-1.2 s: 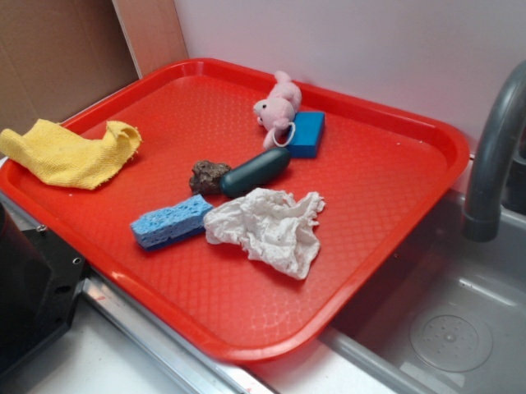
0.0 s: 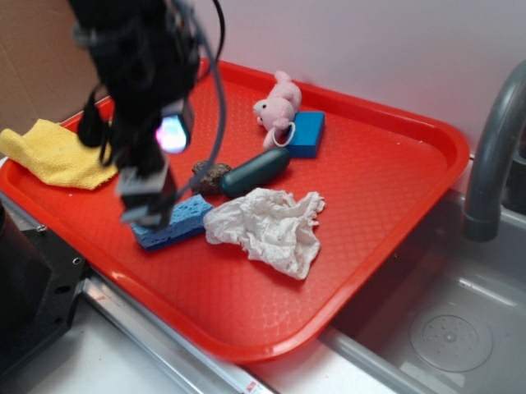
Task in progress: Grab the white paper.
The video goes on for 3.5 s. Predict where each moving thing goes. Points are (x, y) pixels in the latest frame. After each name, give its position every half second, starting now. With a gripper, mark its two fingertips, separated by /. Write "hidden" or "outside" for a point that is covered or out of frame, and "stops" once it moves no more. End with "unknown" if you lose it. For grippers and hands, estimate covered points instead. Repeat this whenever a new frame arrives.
crumpled white paper: (268, 230) (268, 230) (268, 230) (268, 230) (269, 231) (251, 213) (152, 122) (54, 31)
black robot gripper: (154, 224)/(173, 150) (204, 227)/(226, 163) (227, 236)/(254, 176) (211, 254)/(245, 191) (218, 257)/(244, 213) (228, 256)/(243, 232) outside outside

